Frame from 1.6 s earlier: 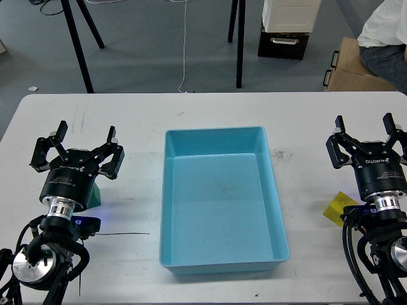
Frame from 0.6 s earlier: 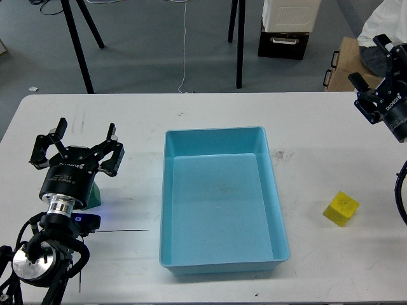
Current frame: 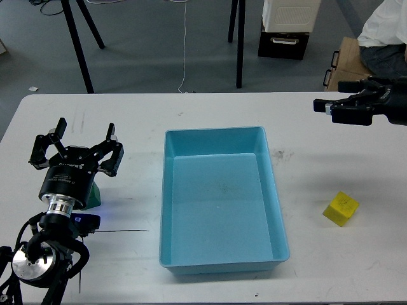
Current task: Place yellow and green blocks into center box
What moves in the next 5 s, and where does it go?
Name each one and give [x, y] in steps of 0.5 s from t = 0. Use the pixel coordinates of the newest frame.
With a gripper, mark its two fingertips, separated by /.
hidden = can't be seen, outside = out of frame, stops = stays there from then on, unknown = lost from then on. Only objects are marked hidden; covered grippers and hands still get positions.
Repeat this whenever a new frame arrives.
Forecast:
yellow block: [341, 208] [341, 208] [341, 208] [341, 208] [339, 201] [329, 162] [318, 122] [272, 118] [213, 184] [209, 197] [209, 197]
robot's left gripper: [70, 123]/[114, 128] [70, 121]/[114, 127] [70, 119]/[115, 125] [70, 119]/[114, 125] [68, 119]/[113, 124] [67, 119]/[112, 124] [67, 119]/[112, 124] [65, 118]/[110, 123] [63, 118]/[108, 124] [64, 115]/[109, 121] [11, 66]/[56, 97]
robot's right gripper: [327, 112]/[350, 93] [349, 181]/[369, 156] [348, 203]/[366, 180] [338, 216]/[355, 193] [330, 220]/[346, 198] [330, 218]/[336, 207] [328, 150]/[328, 149] [247, 132]/[247, 131] [207, 193]/[207, 188] [203, 212]/[207, 179] [176, 120]/[194, 91]

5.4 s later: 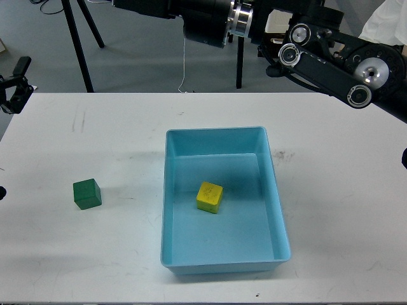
green block: [86, 194] [86, 194] [86, 194] [86, 194] [86, 194] [86, 194] [86, 179] [84, 151] [152, 127] [209, 148] [222, 182]
robot's left gripper: outside/[25, 62] [7, 12]/[4, 26] [98, 124]/[74, 106] [108, 190]/[91, 162] [93, 192]/[75, 168] [95, 203]/[78, 181] [97, 196]/[88, 185] [90, 155]/[88, 152] [143, 116]/[141, 112] [228, 161]/[227, 154] [226, 189]/[224, 178]
robot's right gripper: outside outside [386, 20]/[352, 54] outside/[395, 93] outside/[396, 103] outside/[396, 109] outside/[397, 107] outside/[399, 116] outside outside outside

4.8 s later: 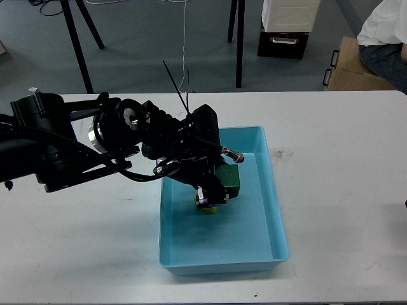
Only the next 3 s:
green block: [226, 181] [213, 186] stops
robot's left gripper: [230, 187]/[229, 179] [219, 196]/[214, 172] [224, 191]/[215, 157] [266, 136]/[244, 116] [152, 33]/[167, 64] [73, 90]/[114, 112] [66, 113]/[110, 122]
robot's right gripper: outside outside outside outside outside/[402, 101] outside/[362, 115] [404, 134]/[356, 134]

